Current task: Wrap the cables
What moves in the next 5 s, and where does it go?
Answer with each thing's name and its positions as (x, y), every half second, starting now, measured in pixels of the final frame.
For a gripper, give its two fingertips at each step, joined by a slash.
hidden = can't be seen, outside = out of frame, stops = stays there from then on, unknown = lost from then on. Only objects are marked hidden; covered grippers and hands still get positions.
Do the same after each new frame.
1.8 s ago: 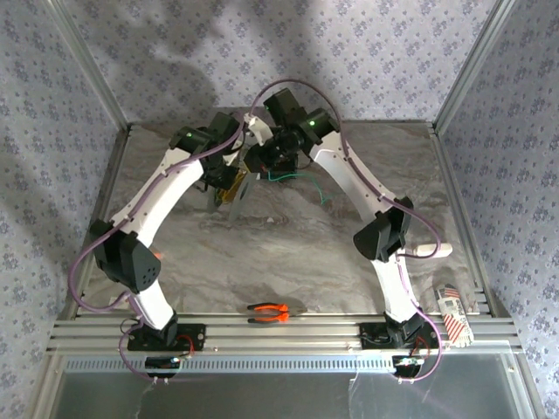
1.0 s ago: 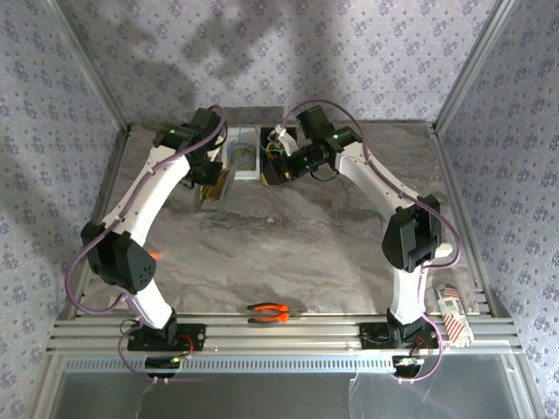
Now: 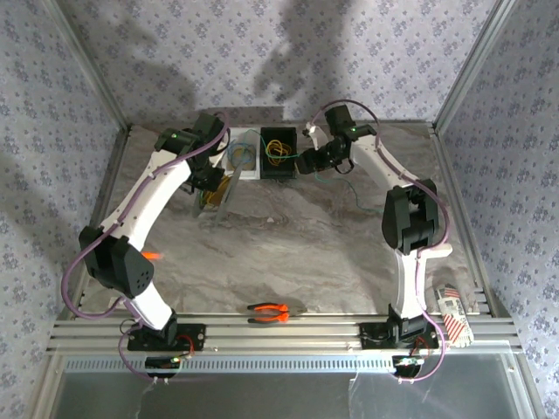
grey cable spool: (217, 191) (218, 187) (214, 156) (217, 133) (231, 113) (238, 135) (243, 167) (245, 192) (237, 185) (230, 178) (224, 172)
green cable: (289, 163) (290, 151) (276, 164) (272, 202) (278, 207) (283, 194) (287, 179) (290, 167) (284, 163) (277, 160) (273, 158)
robot's left gripper: (204, 183)/(205, 184) (206, 185)/(208, 185) (202, 150)/(203, 150) (199, 135)/(200, 135) (209, 111)/(210, 111) (194, 158)/(195, 158) (212, 185)/(213, 186) (231, 186)/(232, 187) (231, 172)/(232, 172) (223, 172)/(224, 172) (210, 167)/(211, 168)
robot's right gripper: (299, 168)/(309, 166) (296, 141)/(296, 141) (263, 168)/(263, 168) (245, 225)/(246, 224) (254, 233)/(254, 233) (288, 183)/(288, 183) (290, 144)/(290, 144) (281, 147)/(281, 147) (262, 158)/(263, 158) (260, 167)/(261, 167) (270, 154)/(277, 151)

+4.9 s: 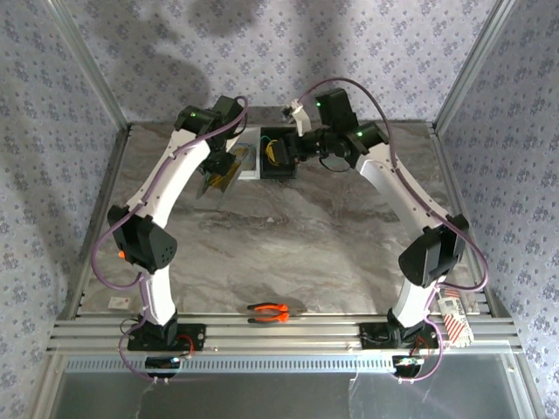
grey cable spool: (224, 173) (228, 170) (232, 168) (242, 165) (245, 163) (244, 175) (242, 175) (239, 147) (236, 134) (232, 137) (229, 140)
green cable: (273, 157) (276, 164) (279, 170) (285, 173) (286, 173) (287, 159) (275, 162) (258, 175) (256, 177) (263, 175) (270, 173)
robot's left gripper: (211, 168)/(212, 168) (211, 165)/(212, 166) (216, 161)/(217, 162) (222, 157)/(224, 157) (225, 158)/(226, 159) (225, 166)/(226, 167) (235, 171)/(236, 171) (219, 139)/(220, 139) (214, 124)/(215, 124) (223, 117)/(224, 117) (201, 151)/(201, 151)
robot's right gripper: (269, 154)/(274, 152) (290, 154)/(304, 151) (319, 163)/(336, 161) (317, 178)/(334, 176) (322, 186)/(331, 184) (332, 166)/(333, 166) (273, 117)/(273, 117) (248, 180)/(248, 179) (228, 215)/(228, 215) (258, 212)/(258, 212) (291, 185)/(291, 185)

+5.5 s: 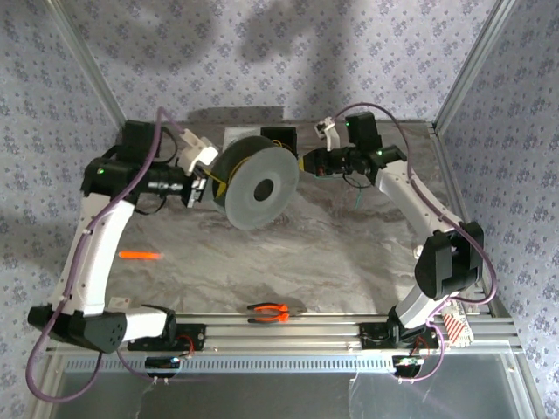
grey cable spool: (255, 182) (266, 180) (269, 184) (271, 187) (270, 188) (264, 187) (261, 187) (260, 189) (263, 185) (275, 153) (282, 137)
green cable: (287, 181) (297, 173) (297, 178) (295, 183) (292, 187) (287, 184) (286, 182) (283, 182) (282, 170) (277, 166) (275, 169)
robot's left gripper: (222, 187)/(223, 188) (232, 189)/(233, 190) (247, 183)/(247, 184) (244, 191)/(244, 191) (241, 188)/(242, 189) (235, 188)/(236, 189) (236, 189)/(237, 190) (235, 192)/(235, 193) (236, 196)/(237, 197) (246, 156)/(247, 157) (257, 154)/(258, 154)
robot's right gripper: (301, 164)/(302, 164) (316, 157)/(316, 157) (317, 159)/(318, 159) (318, 183)/(318, 183) (325, 184)/(331, 185) (328, 185)/(340, 187) (319, 187)/(331, 188) (322, 186)/(322, 186) (320, 132)/(320, 132) (283, 172)/(284, 172) (262, 212)/(262, 212)

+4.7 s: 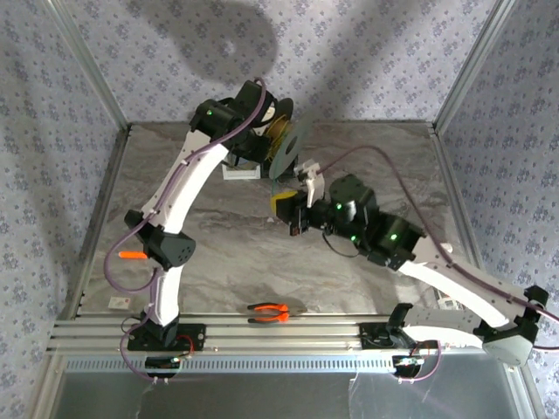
grey cable spool: (281, 138) (282, 136) (250, 133) (248, 141) (247, 151) (256, 160) (275, 195) (252, 184) (252, 170) stops
green cable: (275, 166) (275, 171) (265, 164) (257, 173) (254, 178) (259, 181) (236, 204) (243, 191) (257, 179) stops
robot's left gripper: (253, 150)/(254, 150) (258, 150)/(260, 150) (233, 159)/(233, 158) (232, 172)/(233, 171) (230, 185)/(230, 185) (238, 192)/(239, 192) (246, 219)/(247, 220) (225, 203)/(226, 203) (220, 180)/(221, 181) (229, 181)/(230, 182) (232, 183)/(233, 183)
robot's right gripper: (271, 203)/(271, 203) (268, 214)/(268, 214) (298, 193)/(298, 193) (295, 178)/(295, 178) (290, 166)/(290, 166) (291, 157)/(291, 157) (318, 143)/(319, 143) (324, 156)/(334, 160) (290, 157)/(315, 160) (281, 180)/(290, 180) (271, 186)/(278, 186)

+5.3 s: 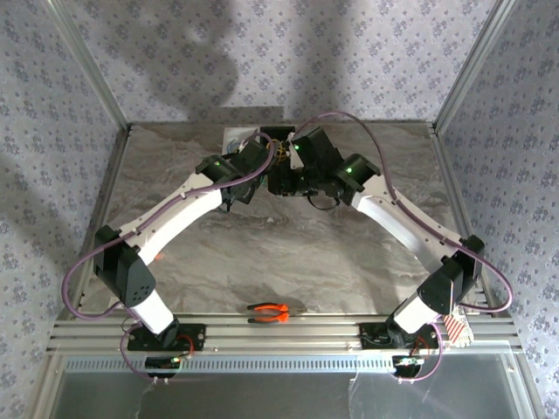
grey cable spool: (253, 168) (253, 168) (253, 168) (253, 168) (253, 165) (251, 155) (249, 148) (248, 146) (255, 151) (262, 165) (270, 179)
green cable: (259, 178) (259, 178) (259, 178) (259, 178) (257, 179) (251, 181) (248, 183) (254, 183) (261, 182) (264, 187) (266, 192)
robot's left gripper: (232, 182)/(233, 182) (235, 182)/(236, 183) (237, 183)/(238, 183) (237, 182)/(238, 183) (237, 183)/(238, 183) (234, 174)/(236, 174) (239, 168)/(240, 168) (228, 168)/(229, 167) (231, 185)/(231, 184) (231, 201)/(231, 201) (242, 214)/(243, 214)
robot's right gripper: (271, 185)/(280, 185) (274, 177)/(288, 178) (267, 182)/(282, 183) (265, 187)/(277, 187) (271, 187)/(272, 187) (262, 194)/(262, 194) (241, 234)/(241, 234) (270, 222)/(270, 222) (292, 199)/(292, 199) (294, 182)/(295, 182) (299, 182)/(299, 182)

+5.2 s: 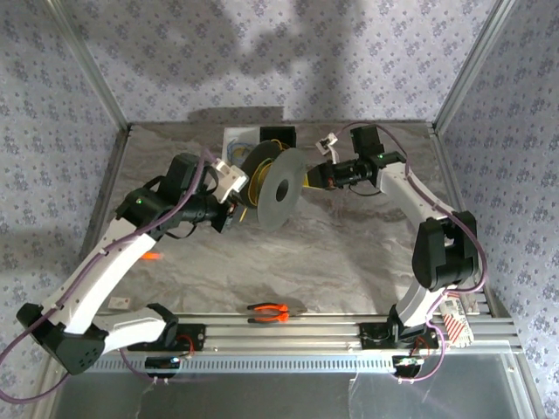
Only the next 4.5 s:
grey cable spool: (273, 185) (277, 186) (281, 212) (288, 223) (295, 217) (298, 214) (300, 214) (300, 218) (287, 226) (282, 227)
green cable: (267, 194) (269, 199) (267, 240) (272, 263) (277, 259) (276, 255) (275, 250) (279, 246) hidden hidden
robot's left gripper: (243, 211)/(244, 212) (245, 211)/(246, 212) (250, 238)/(250, 239) (251, 231)/(252, 232) (264, 228)/(264, 229) (265, 218)/(269, 222) (229, 191)/(245, 201) (183, 194)/(214, 200) (171, 201)/(204, 204) (168, 201)/(202, 204)
robot's right gripper: (303, 182)/(303, 182) (307, 183)/(307, 183) (331, 161)/(339, 163) (330, 181)/(344, 177) (318, 205)/(326, 195) (317, 207)/(317, 206) (325, 200)/(325, 200) (314, 212)/(315, 213) (301, 215)/(302, 216) (300, 219)/(312, 224)

